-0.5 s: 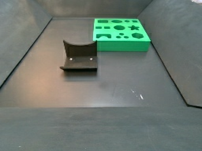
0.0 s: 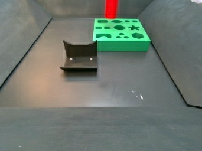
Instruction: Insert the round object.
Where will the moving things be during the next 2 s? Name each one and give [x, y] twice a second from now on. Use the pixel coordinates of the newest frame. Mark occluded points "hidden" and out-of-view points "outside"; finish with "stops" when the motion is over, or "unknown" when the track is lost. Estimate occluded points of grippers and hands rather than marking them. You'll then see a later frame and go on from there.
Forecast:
red cylinder: [111, 9] [117, 12] [121, 14] stops

